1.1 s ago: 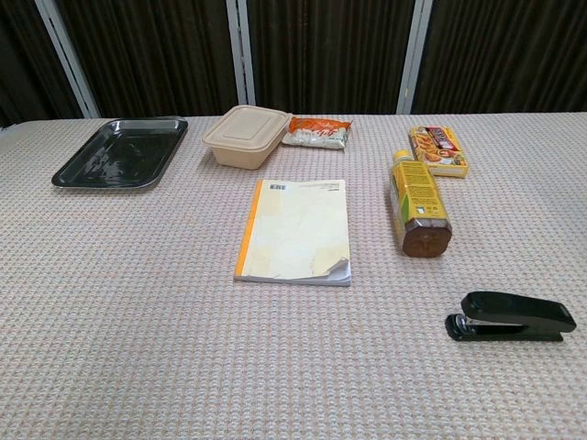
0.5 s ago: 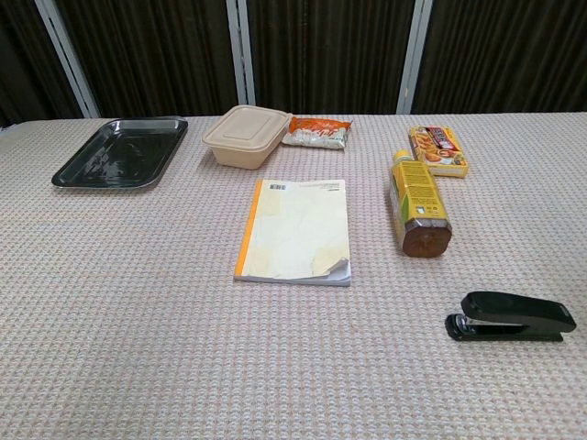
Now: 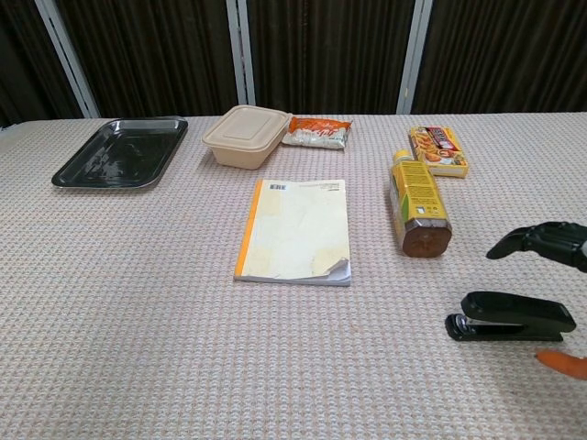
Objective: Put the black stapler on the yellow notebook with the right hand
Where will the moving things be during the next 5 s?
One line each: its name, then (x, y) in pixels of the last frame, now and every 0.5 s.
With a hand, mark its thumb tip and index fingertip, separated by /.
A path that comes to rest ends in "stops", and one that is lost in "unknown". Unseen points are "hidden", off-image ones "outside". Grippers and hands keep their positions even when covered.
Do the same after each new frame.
black stapler: (510, 317) (510, 317) (513, 323) (515, 328) (487, 312) (418, 282) (348, 247) (314, 232) (295, 229) (287, 238) (284, 240)
five-fingered robot hand: (537, 355)/(488, 256) (502, 341)/(461, 266) (494, 344)/(470, 293) (484, 339)/(479, 310) (453, 326)/(448, 296) (384, 296)/(378, 265) (317, 261)/(309, 230) (286, 243)/(279, 215) (272, 239)/(266, 214) (262, 248)/(254, 224) (266, 248)/(238, 197)

